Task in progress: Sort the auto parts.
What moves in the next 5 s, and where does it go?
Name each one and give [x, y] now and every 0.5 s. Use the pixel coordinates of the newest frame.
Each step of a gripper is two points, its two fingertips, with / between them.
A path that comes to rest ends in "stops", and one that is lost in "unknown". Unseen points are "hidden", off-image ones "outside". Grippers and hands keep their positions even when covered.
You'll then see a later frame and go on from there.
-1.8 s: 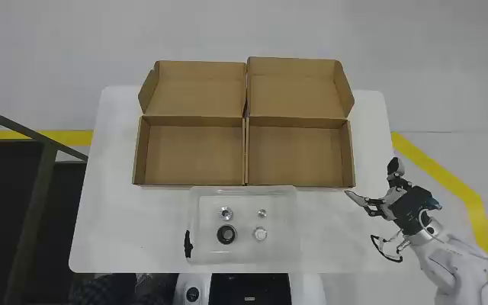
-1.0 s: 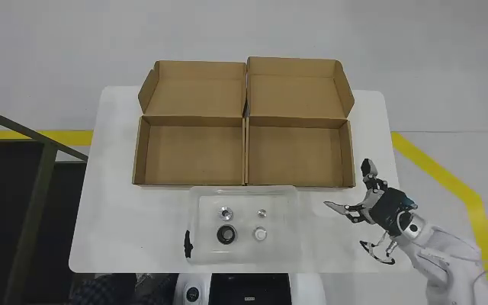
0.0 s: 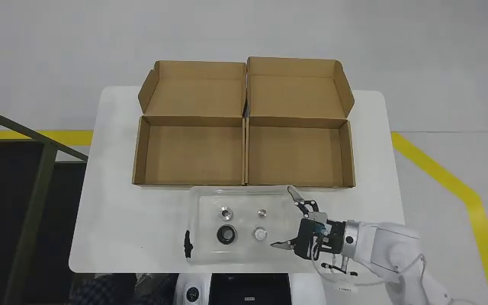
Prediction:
small white bottle: [260, 234] [260, 234] [260, 234] [260, 234] [260, 234] [259, 234] [259, 231] [255, 227] [265, 202] [277, 186] [289, 174]
robot's right gripper: [271, 246]/[286, 188] [262, 251]/[272, 194] [258, 254]/[265, 198] [257, 254]/[263, 200] [254, 245]/[257, 210] [252, 240]/[253, 221] [251, 237]/[252, 220] [246, 235]/[249, 217] [257, 207]/[262, 188] [281, 178]/[287, 161] [300, 166]/[305, 149]

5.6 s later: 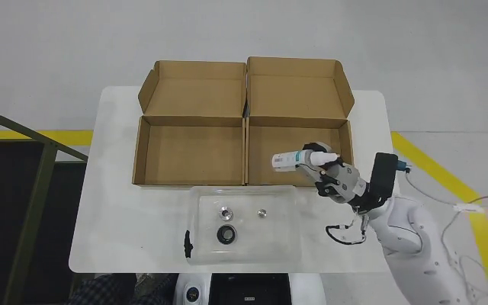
small white bottle: [303, 160] [288, 157] [273, 153] [268, 154] [263, 155] stops
robot's right gripper: [298, 162]/[305, 146] [278, 156]/[288, 141] [266, 155]/[275, 142] [256, 156]/[265, 144] [254, 154]/[262, 143] [249, 167]/[273, 135] [252, 174]/[280, 130] [253, 206]/[275, 151] [250, 232]/[266, 176] [248, 246]/[256, 191] [253, 243]/[260, 193]

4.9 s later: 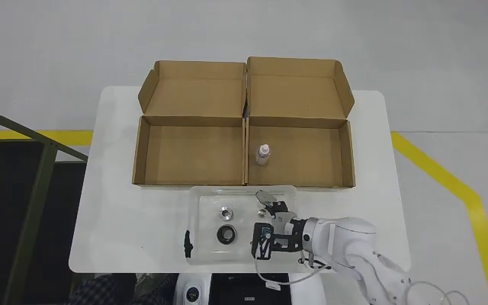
yellowish vial with silver cap: [262, 213] [262, 213] [263, 213] [264, 213] [259, 215] [252, 214] [252, 204] [258, 187] [271, 173] [277, 169] [276, 167]
robot's right gripper: [252, 244]/[258, 193] [256, 236]/[262, 194] [259, 228]/[263, 197] [259, 219]/[261, 203] [255, 214]/[256, 210] [247, 218]/[247, 213] [247, 204]/[249, 199] [259, 187]/[261, 181] [273, 173]/[275, 167] [277, 170]/[280, 164] [276, 168]/[278, 162]

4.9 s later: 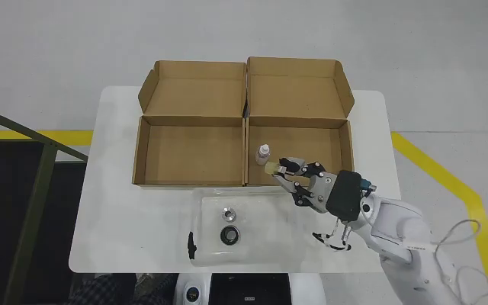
yellowish vial with silver cap: [276, 169] [285, 166] [289, 160] [289, 155] [287, 155] hidden hidden [284, 156] stops
robot's right gripper: [275, 169]/[278, 164] [280, 166]/[282, 161] [283, 161]/[286, 157] [284, 155]/[286, 151] [282, 154]/[284, 151] [280, 156]/[282, 153] [273, 166]/[291, 136] [272, 175]/[297, 130] [258, 208]/[278, 153] [246, 228]/[257, 177] [237, 232]/[243, 193]

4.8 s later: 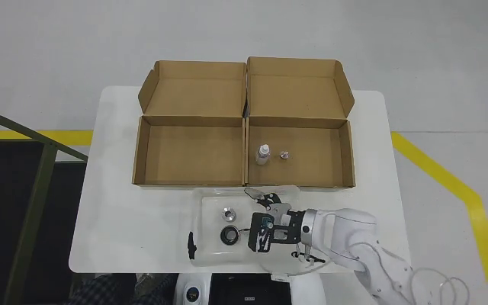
shiny metal flanged part: [229, 214] [229, 214] [229, 214] [229, 214] [229, 214] [228, 214] [227, 214] [227, 211] [237, 201] [258, 185] [277, 174]
robot's right gripper: [240, 232]/[248, 188] [235, 226]/[239, 195] [234, 222]/[237, 193] [233, 223]/[235, 194] [227, 225]/[228, 199] [225, 221]/[225, 204] [224, 219]/[224, 205] [221, 220]/[222, 205] [230, 207]/[233, 190] [251, 190]/[257, 171] [268, 179]/[275, 161]

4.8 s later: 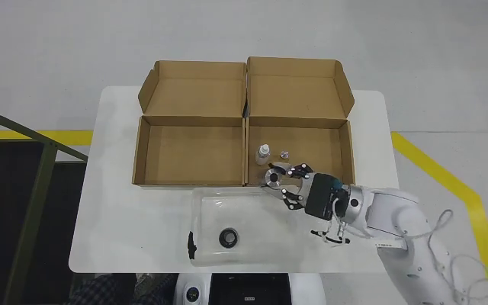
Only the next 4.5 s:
shiny metal flanged part: [273, 178] [284, 169] [283, 166] [271, 167] [246, 167] [231, 164] [222, 167] hidden hidden hidden
robot's right gripper: [262, 184]/[268, 166] [275, 174]/[283, 156] [280, 169]/[288, 151] [261, 173]/[268, 156] [235, 173]/[240, 157] [224, 166]/[230, 151] [218, 167]/[223, 154] [217, 169]/[221, 156] [218, 170]/[222, 158] [218, 171]/[224, 154]

